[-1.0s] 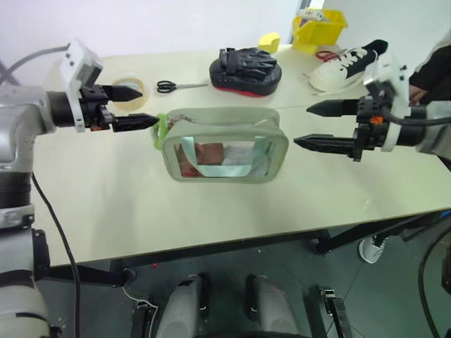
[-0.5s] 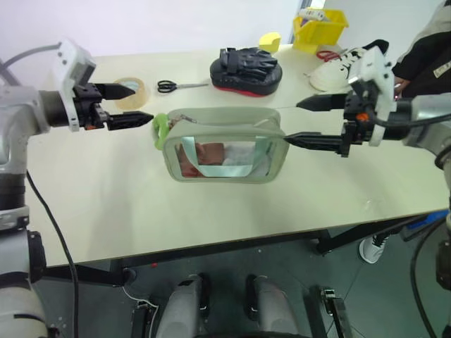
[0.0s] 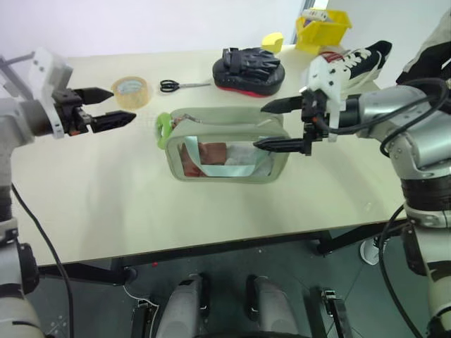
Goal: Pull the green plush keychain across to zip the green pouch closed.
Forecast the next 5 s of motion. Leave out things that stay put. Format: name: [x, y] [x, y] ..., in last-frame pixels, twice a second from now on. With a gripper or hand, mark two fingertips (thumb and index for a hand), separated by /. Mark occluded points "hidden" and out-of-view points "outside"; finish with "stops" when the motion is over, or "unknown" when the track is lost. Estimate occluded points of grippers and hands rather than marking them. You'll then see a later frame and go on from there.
green plush keychain: [164, 130] [163, 131] [165, 129] [168, 123] [188, 120] [213, 118] [217, 117] [216, 116] stops
left gripper: [114, 94]/[137, 115] [123, 110]/[145, 129] [142, 122]/[158, 135] [163, 122]/[166, 126] [169, 106]/[173, 117] [175, 89]/[182, 109] [156, 110]/[168, 128] [165, 123]/[174, 135] [175, 136]/[180, 142] [178, 139]/[182, 144] [178, 139]/[183, 144]
right gripper: [260, 110]/[252, 144] [256, 124]/[252, 148] [251, 134]/[249, 141] [251, 134]/[248, 141] [249, 133]/[247, 141] [247, 133]/[245, 140] [249, 123]/[246, 136] [253, 105]/[249, 130] [256, 88]/[251, 124] [243, 83]/[237, 106] [221, 103]/[219, 106]
human hand: outside outside [410, 108]/[404, 112] [407, 108]/[400, 112] [403, 106]/[396, 110] [398, 104]/[391, 108] outside outside outside outside [409, 110]/[404, 115]

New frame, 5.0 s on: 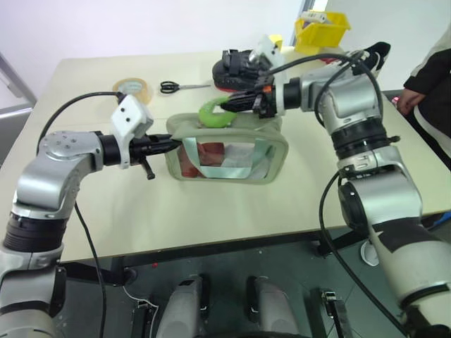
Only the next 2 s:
green plush keychain: [218, 113] [283, 101] [324, 120] hidden [291, 156]
left gripper: [178, 139]/[183, 144] [182, 137]/[187, 142] [185, 137]/[189, 142] [183, 138]/[187, 143] [177, 129]/[190, 153]
right gripper: [221, 103]/[219, 106] [289, 95]/[289, 99] [323, 124]/[323, 128] [288, 147]/[287, 152] [318, 131]/[298, 148]

